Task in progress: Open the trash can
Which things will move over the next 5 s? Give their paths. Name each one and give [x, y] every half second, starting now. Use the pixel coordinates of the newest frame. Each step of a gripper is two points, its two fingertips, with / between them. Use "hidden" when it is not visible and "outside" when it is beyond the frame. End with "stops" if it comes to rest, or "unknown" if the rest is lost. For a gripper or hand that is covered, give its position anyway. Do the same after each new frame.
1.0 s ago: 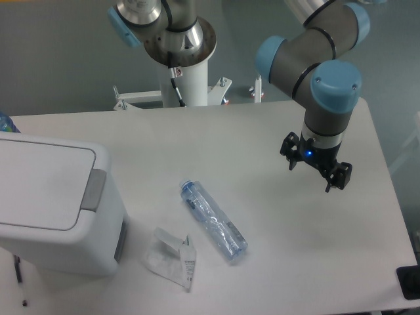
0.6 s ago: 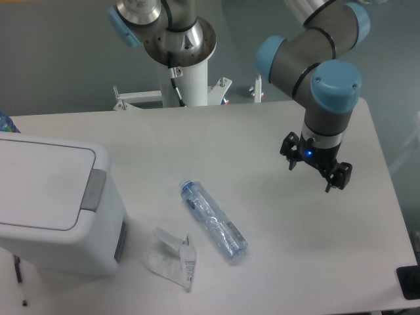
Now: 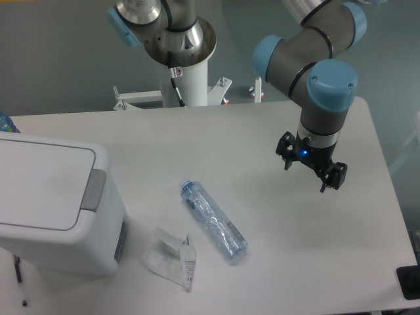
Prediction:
gripper: [323, 188]/[289, 168] [319, 190]/[283, 173] [300, 209]/[254, 202] [253, 221]/[202, 216] [192, 214]/[138, 206] [165, 202]/[114, 191] [163, 202]/[112, 191] [154, 208]/[103, 196] [146, 212]/[96, 200] [146, 211]/[96, 199] [184, 215]/[134, 205]

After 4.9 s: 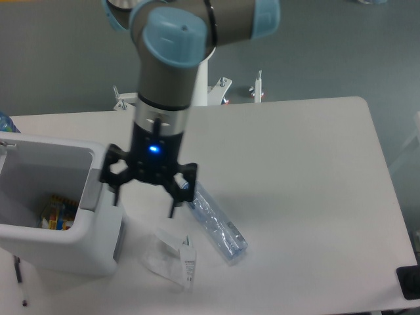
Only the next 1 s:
gripper: [171, 213]/[119, 202] [272, 216]/[228, 208] [312, 212]/[271, 200]

